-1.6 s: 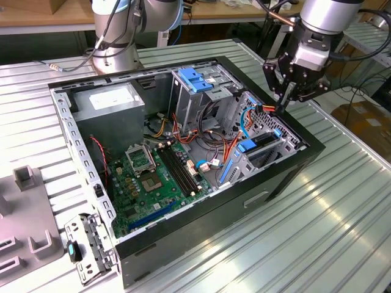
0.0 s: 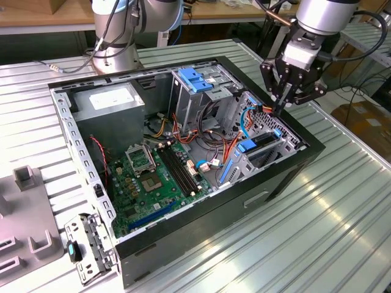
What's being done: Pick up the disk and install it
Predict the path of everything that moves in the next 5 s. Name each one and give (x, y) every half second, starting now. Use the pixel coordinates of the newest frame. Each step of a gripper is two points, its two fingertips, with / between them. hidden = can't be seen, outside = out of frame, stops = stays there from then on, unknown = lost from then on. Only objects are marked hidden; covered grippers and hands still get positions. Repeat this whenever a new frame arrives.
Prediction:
SATA power cable connector: (275, 112) (274, 113) (274, 113) (273, 114) (273, 114) (273, 114) (273, 114) (272, 114) (271, 115) stops

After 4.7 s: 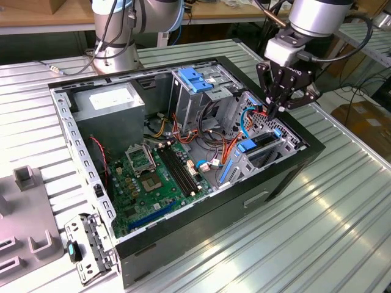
SATA power cable connector: (269, 117) (268, 117) (267, 118) (266, 119) (266, 120) (267, 123) (268, 125) stops
gripper: (273, 113)/(276, 115) (272, 114)/(275, 116) (271, 115)/(274, 117) (270, 115)/(273, 117) (270, 117)/(273, 120) (271, 120)/(274, 122) stops

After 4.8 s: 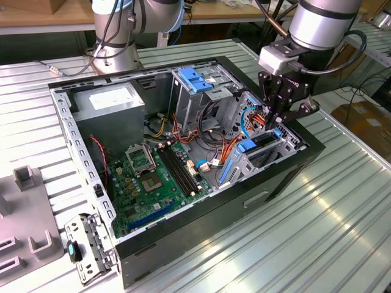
gripper: (271, 123)/(274, 125) (272, 124)/(274, 127) (271, 125)/(273, 128) (270, 127)/(272, 129) (269, 129)/(271, 131) stops

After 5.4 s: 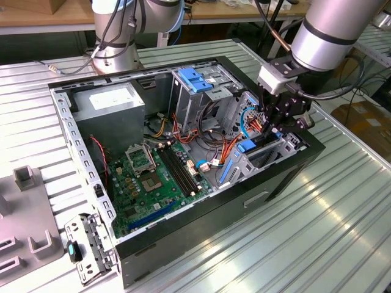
gripper: (267, 132)/(269, 135) (267, 132)/(269, 135) (270, 124)/(275, 130) (272, 126)/(273, 127) stops

